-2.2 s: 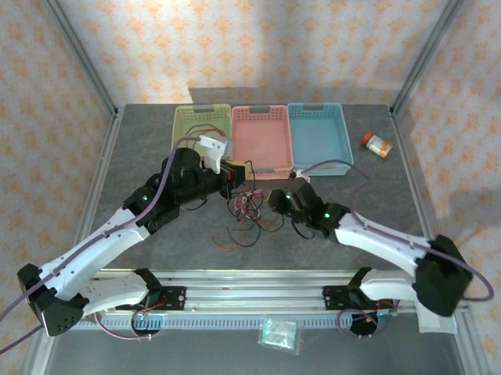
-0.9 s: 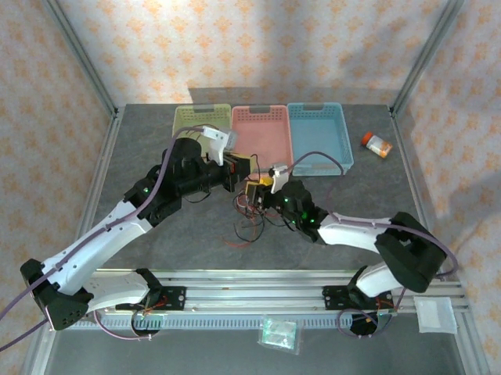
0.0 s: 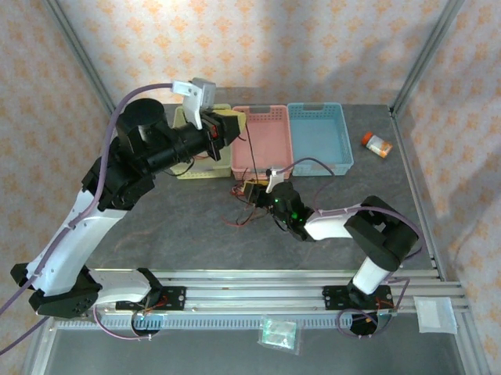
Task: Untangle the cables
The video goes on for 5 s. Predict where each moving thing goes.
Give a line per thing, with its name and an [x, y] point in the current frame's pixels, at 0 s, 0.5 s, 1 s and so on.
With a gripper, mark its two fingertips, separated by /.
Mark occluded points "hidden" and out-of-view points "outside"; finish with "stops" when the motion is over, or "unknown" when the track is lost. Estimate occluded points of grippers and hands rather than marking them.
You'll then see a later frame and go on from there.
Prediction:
black cable: [250, 173] [246, 133] [247, 130] [248, 127] [250, 127] [254, 131] [257, 130] [266, 119] [256, 103] [250, 115] [255, 133]
red cable: [247, 194] [250, 202] [253, 202] stops
red cable: [243, 208] [242, 216] stops
long black cable: [254, 205] [254, 210] [256, 213] [258, 215] stops
robot's left gripper: [243, 115]/[243, 115] [219, 70]/[219, 70] [203, 45]/[203, 45] [228, 70]/[228, 70] [246, 89]/[246, 89] [244, 91]/[244, 92] [229, 97]/[231, 98] [223, 126]/[239, 131] [213, 151]/[229, 153] [213, 169]/[228, 170] [213, 175]/[227, 175]
robot's right gripper: [247, 183]/[255, 183] [248, 189]/[257, 188] [250, 193]/[262, 193] [270, 165]/[288, 161] [256, 137]/[273, 127] [245, 140]/[248, 138] [259, 133]/[259, 133] [279, 87]/[279, 87] [267, 72]/[267, 72] [258, 100]/[258, 100] [267, 126]/[267, 126]

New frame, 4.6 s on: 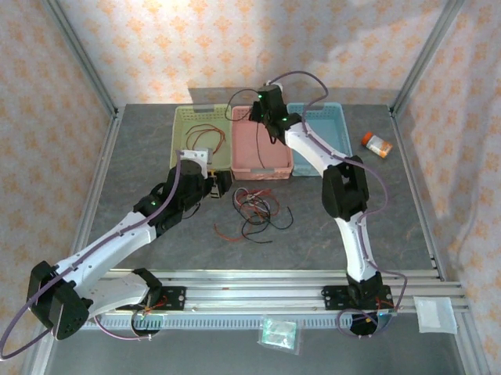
black cable: [249, 119] [257, 137] [258, 141] stops
robot's left gripper: [214, 171]/[228, 172] [213, 179]/[227, 178] [212, 191]/[226, 190] [223, 206]/[235, 206] [224, 216]/[234, 215] [234, 224]/[242, 222] [233, 222]/[241, 219] [232, 222]/[240, 219] [230, 212]/[241, 208] [231, 204]/[246, 198] [233, 203]/[249, 198]
robot's right gripper: [259, 107]/[259, 107] [268, 131]/[268, 131] [264, 134]/[279, 135] [275, 140]/[292, 144] [264, 192]/[275, 193] [258, 213]/[266, 214] [256, 218]/[264, 219] [253, 216]/[259, 217] [256, 211]/[256, 211] [253, 197]/[253, 197] [248, 184]/[248, 184]

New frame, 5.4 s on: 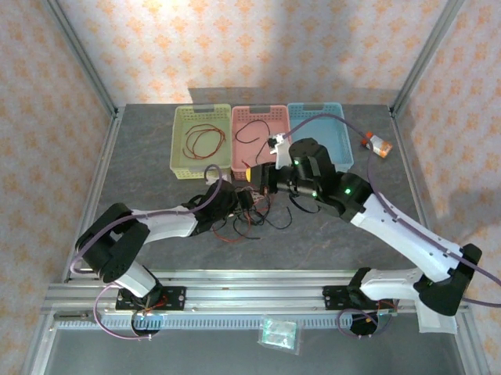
red cable: [256, 190] [261, 173] [273, 158] [312, 163] [313, 150] [313, 134] [313, 121] [300, 112] [298, 113] [296, 111] [292, 108]
robot's left gripper: [232, 202]/[249, 198] [231, 207]/[248, 203] [231, 207]/[248, 203] [231, 208]/[248, 203] [228, 201]/[245, 197] [213, 173]/[233, 170] [219, 154]/[243, 152] [239, 145]/[264, 151] [275, 133]/[298, 146] [286, 127]/[303, 134] [292, 135]/[292, 135]
robot's right gripper: [249, 172]/[249, 172] [261, 148]/[261, 148] [284, 132]/[284, 132] [319, 117]/[319, 117] [332, 109]/[332, 109] [315, 102]/[315, 102] [316, 90]/[316, 90] [306, 70]/[306, 70] [295, 74]/[295, 74] [296, 74]/[296, 74] [302, 76]/[302, 76]

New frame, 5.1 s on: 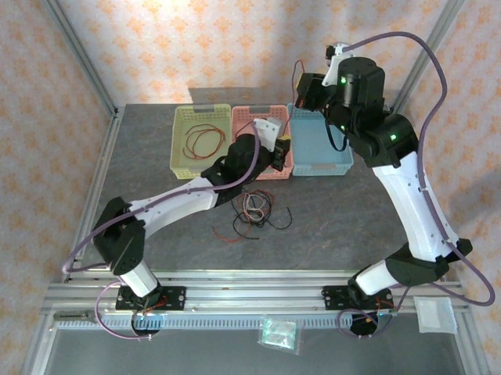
red cable: [291, 108] [257, 108] [222, 108] [208, 116] [207, 129] [205, 137] [204, 144] stops
robot's left gripper: [288, 136]/[288, 137] [271, 158]/[271, 158] [226, 137]/[226, 137] [216, 123]/[217, 123] [221, 118]/[221, 118] [217, 126]/[217, 126] [208, 135]/[215, 134] [197, 131]/[213, 127] [205, 176]/[222, 172] [202, 200]/[216, 193] [210, 206]/[221, 198]
robot's right gripper: [303, 78]/[303, 78] [307, 101]/[328, 104] [300, 114]/[332, 118] [307, 115]/[339, 120] [305, 120]/[337, 124] [298, 128]/[326, 133] [270, 145]/[293, 149] [267, 164]/[290, 169] [257, 198]/[271, 199] [242, 208]/[251, 206] [241, 213]/[249, 211]

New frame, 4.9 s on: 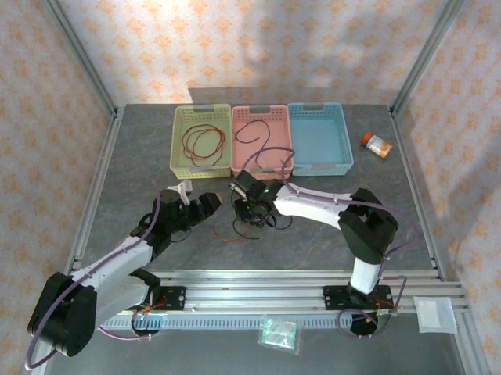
red cable: [243, 219] [243, 219] [241, 217] [243, 212] [243, 205] [239, 195] [236, 175] [249, 150] [257, 143] [251, 149] [246, 151]
robot's left gripper: [210, 207]/[221, 199] [211, 205]/[222, 197] [212, 205]/[223, 198] [215, 210]/[227, 203] [224, 209]/[238, 203] [225, 204]/[240, 198] [223, 209]/[239, 203] [213, 204]/[229, 198] [190, 160]/[207, 156] [224, 158]/[242, 165] [232, 160]/[245, 166]
robot's right gripper: [241, 213]/[250, 210] [240, 213]/[247, 211] [243, 212]/[246, 212] [246, 203]/[246, 203] [241, 192]/[241, 192] [241, 182]/[241, 182] [242, 163]/[242, 163] [261, 139]/[261, 139] [272, 130]/[272, 130] [252, 139]/[252, 139] [244, 145]/[244, 145]

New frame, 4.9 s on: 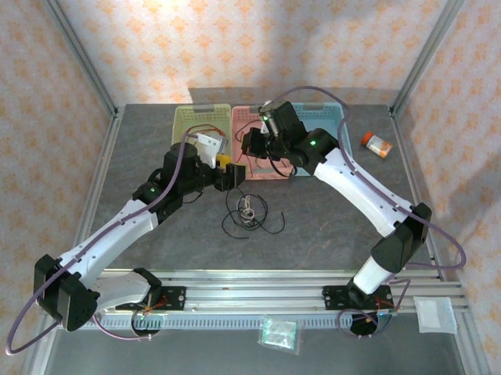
red cable: [247, 152] [244, 151] [242, 150] [232, 148] [211, 142] [198, 141] [199, 144] [203, 145] stops
robot's left gripper: [231, 159]/[246, 166] [237, 163]/[239, 164] [237, 164]/[237, 164] [231, 159]/[231, 159] [204, 137]/[204, 137] [199, 123]/[200, 123] [204, 123]/[204, 123] [210, 133]/[210, 133] [201, 136]/[217, 134] [208, 157]/[225, 156] [224, 196]/[240, 195]
robot's right gripper: [245, 144]/[245, 144] [242, 145]/[242, 145] [243, 145]/[243, 145] [254, 129]/[274, 135] [280, 135]/[308, 146] [272, 150]/[300, 155] [260, 167]/[285, 168] [260, 168]/[284, 169] [274, 178]/[298, 180] [275, 205]/[294, 205] [270, 210]/[281, 208]

